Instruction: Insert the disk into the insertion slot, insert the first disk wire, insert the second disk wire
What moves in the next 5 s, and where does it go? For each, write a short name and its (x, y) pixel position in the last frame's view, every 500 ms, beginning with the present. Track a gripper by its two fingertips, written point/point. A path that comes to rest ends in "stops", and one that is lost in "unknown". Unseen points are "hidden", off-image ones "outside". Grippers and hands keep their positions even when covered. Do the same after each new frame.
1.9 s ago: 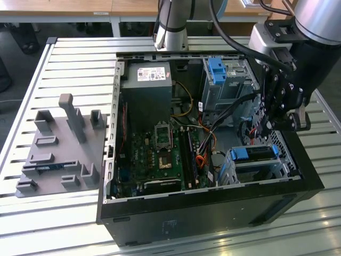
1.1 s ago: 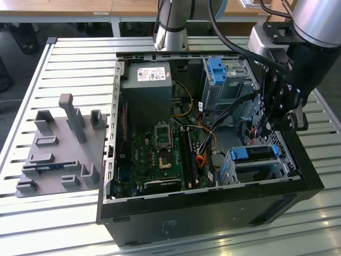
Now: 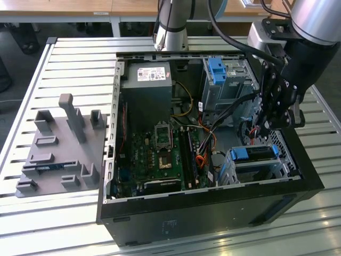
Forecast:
gripper: (263, 122)/(267, 128) (266, 121)/(269, 127) (267, 123)/(270, 129) (266, 124)/(269, 130) (267, 125)/(269, 131) (268, 127)/(269, 130) (268, 127)/(269, 129) (268, 127)/(269, 130) (268, 130)/(270, 132) (268, 131)/(269, 133) (266, 133)/(268, 135)

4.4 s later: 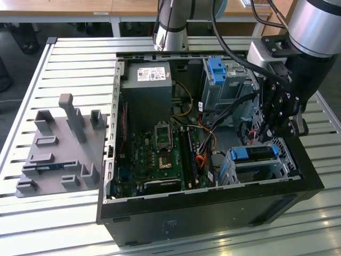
gripper: (268, 131)/(270, 133) (266, 132)/(268, 135) (268, 135)/(269, 138) (268, 136)/(269, 138) (268, 137)/(270, 139) stops

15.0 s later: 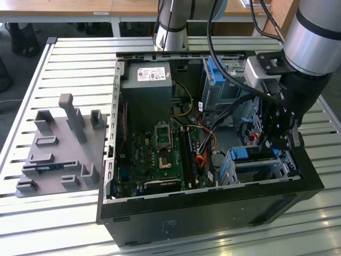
gripper: (268, 140)/(270, 143) (268, 138)/(271, 144) (268, 137)/(272, 143) (269, 135)/(272, 141) (271, 137)/(271, 137) (271, 137)/(271, 137) (271, 137)/(272, 137) (272, 136)/(272, 136) (272, 134)/(273, 135) (274, 132)/(274, 132) (271, 131)/(271, 132)

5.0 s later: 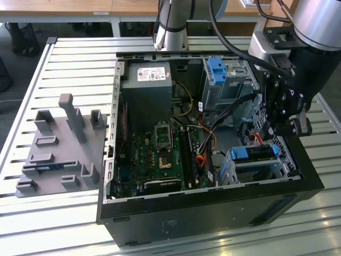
gripper: (271, 131)/(271, 132) (264, 132)/(264, 132) (261, 130)/(261, 130) (259, 127)/(259, 127) (255, 125)/(255, 125) (251, 121)/(251, 122) (249, 120)/(249, 121) (247, 119)/(249, 122) (246, 118)/(249, 124) (245, 120)/(248, 126) (245, 123)/(247, 127)

